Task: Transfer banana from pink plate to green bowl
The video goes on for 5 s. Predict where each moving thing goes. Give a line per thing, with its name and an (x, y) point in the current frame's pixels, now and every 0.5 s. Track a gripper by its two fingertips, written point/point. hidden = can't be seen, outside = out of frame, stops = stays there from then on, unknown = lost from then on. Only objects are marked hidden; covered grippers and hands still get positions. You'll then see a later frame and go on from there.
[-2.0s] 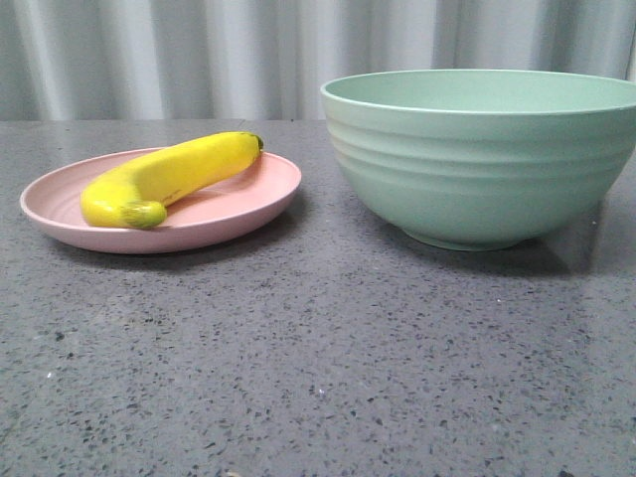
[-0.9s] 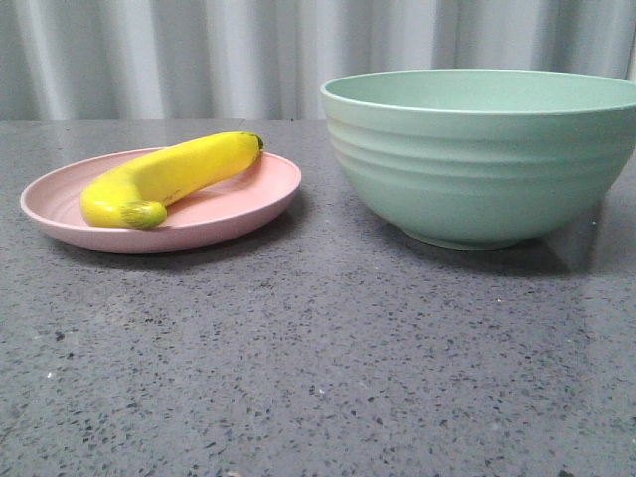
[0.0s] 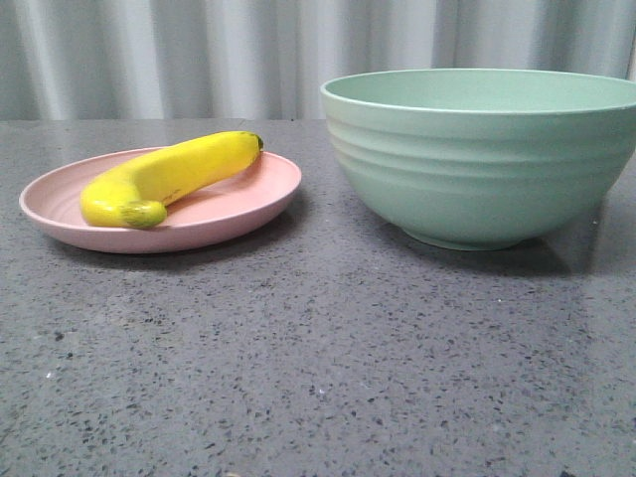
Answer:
yellow banana: (170, 176) (170, 176) (170, 176) (170, 176) (170, 176) (170, 176) (171, 175) (174, 172) (178, 174) (185, 181) (183, 118)
pink plate: (161, 200) (161, 200) (161, 200) (161, 200) (161, 200) (161, 200) (161, 200) (161, 200) (163, 200) (172, 204) (174, 205)
left gripper: outside outside outside outside outside outside outside (185, 177)/(109, 172) (187, 198)/(111, 190) (177, 197)/(121, 187) (167, 132)/(117, 123)

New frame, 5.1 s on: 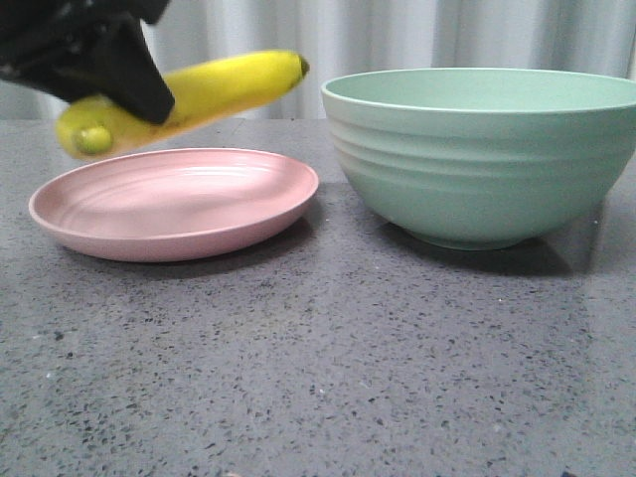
yellow banana: (182, 101) (217, 48) (273, 6) (325, 10) (340, 14) (344, 16) (374, 7) (476, 6) (499, 47) (537, 131) (537, 131)
left gripper: (165, 116)/(115, 107) (203, 63)/(145, 57) (281, 8)/(227, 3) (326, 15)/(271, 10) (332, 20)/(280, 15) (331, 20)/(277, 15) (330, 9)/(274, 5) outside outside outside outside
right gripper: outside outside outside outside outside (468, 27)/(451, 10) (471, 27)/(457, 12) outside (586, 68)/(585, 53) (566, 82)/(618, 72) outside

